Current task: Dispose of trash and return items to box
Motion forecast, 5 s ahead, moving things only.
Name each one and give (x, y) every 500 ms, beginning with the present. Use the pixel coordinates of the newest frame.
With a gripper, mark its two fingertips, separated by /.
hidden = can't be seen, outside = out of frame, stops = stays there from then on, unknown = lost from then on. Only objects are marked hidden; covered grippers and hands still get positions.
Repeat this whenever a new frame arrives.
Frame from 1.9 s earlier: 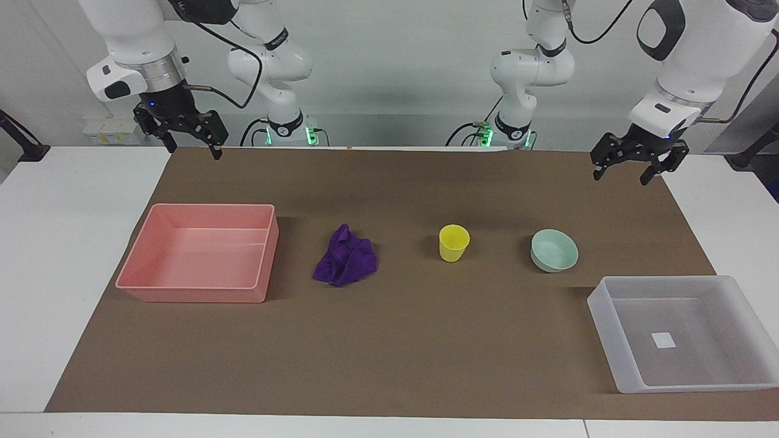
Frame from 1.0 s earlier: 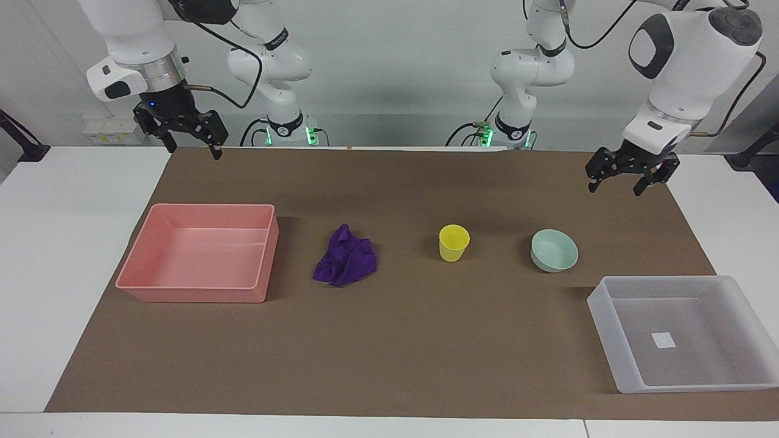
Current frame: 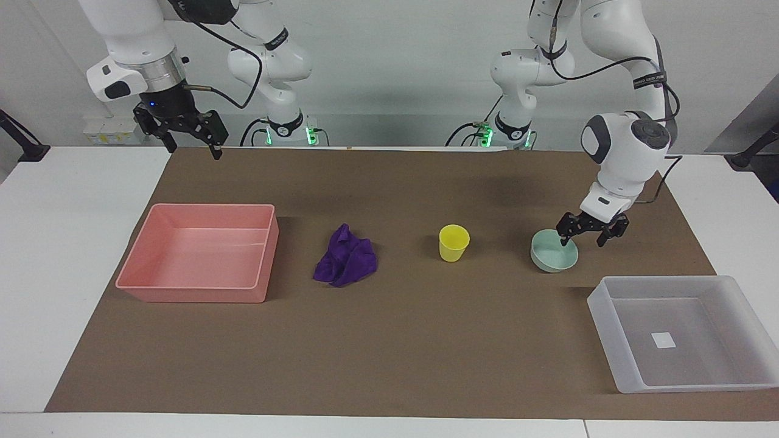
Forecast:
purple cloth: (346, 258) (346, 258) (346, 258) (346, 259) (346, 262) (345, 263) (334, 254) (300, 236) (231, 235) (202, 247) (215, 253)
mint green bowl: (554, 251) (553, 251) (555, 248) (576, 243) (622, 257) (662, 296) (666, 325) (656, 331) stops
robot's left gripper: (565, 245)/(599, 245) (561, 252)/(586, 250) (571, 253)/(572, 253) (598, 234)/(599, 234) (646, 252)/(647, 251) (694, 293)/(695, 292) (691, 324)/(692, 324) (678, 327)/(681, 326) (673, 323)/(704, 318) (597, 265)/(636, 265) (499, 239)/(534, 241)
robot's right gripper: (175, 150)/(217, 156) (185, 165)/(228, 169) (250, 205)/(292, 206) (316, 250)/(353, 248) (332, 261)/(365, 257) (337, 263)/(359, 261) (341, 253)/(343, 253) (300, 230)/(303, 230) (221, 228)/(224, 228) (199, 244)/(202, 244) (211, 247)/(218, 247)

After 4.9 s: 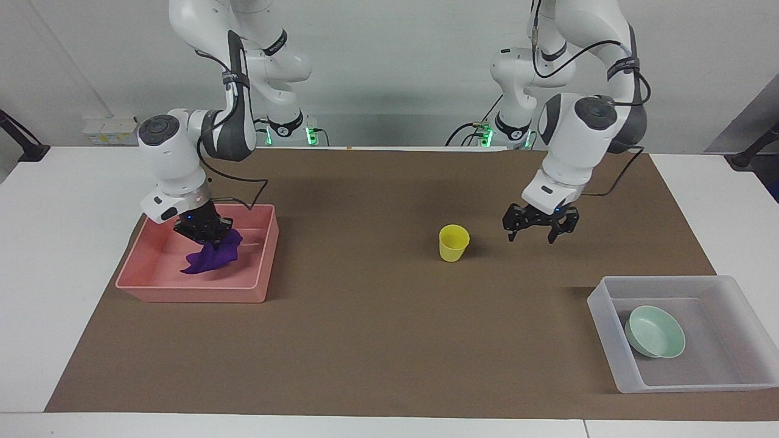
yellow cup: (454, 242) (454, 242) (460, 244) (478, 248) (562, 267) (639, 290) (656, 311) (653, 321) stops
robot's left gripper: (512, 240)/(548, 242) (458, 236)/(490, 237) (460, 246)/(473, 247) (488, 248)/(489, 248) (599, 265)/(601, 265) (668, 287)/(670, 287) (677, 311)/(678, 311) (664, 319)/(672, 319) (646, 305)/(685, 303) (613, 235)/(658, 238) (611, 185)/(657, 188)
robot's right gripper: (212, 248)/(216, 247) (211, 241)/(243, 243) (195, 193)/(237, 199) (178, 158)/(221, 164) stops

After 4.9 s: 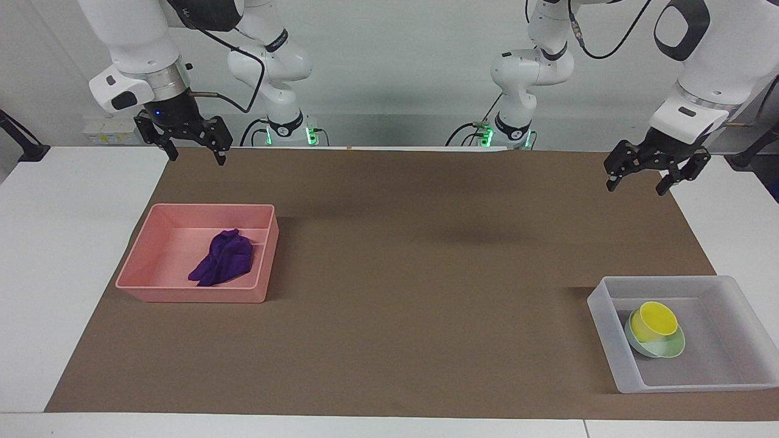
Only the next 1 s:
robot's left gripper: (613, 188)/(659, 191) (598, 174)/(642, 178) (598, 174)/(640, 177)

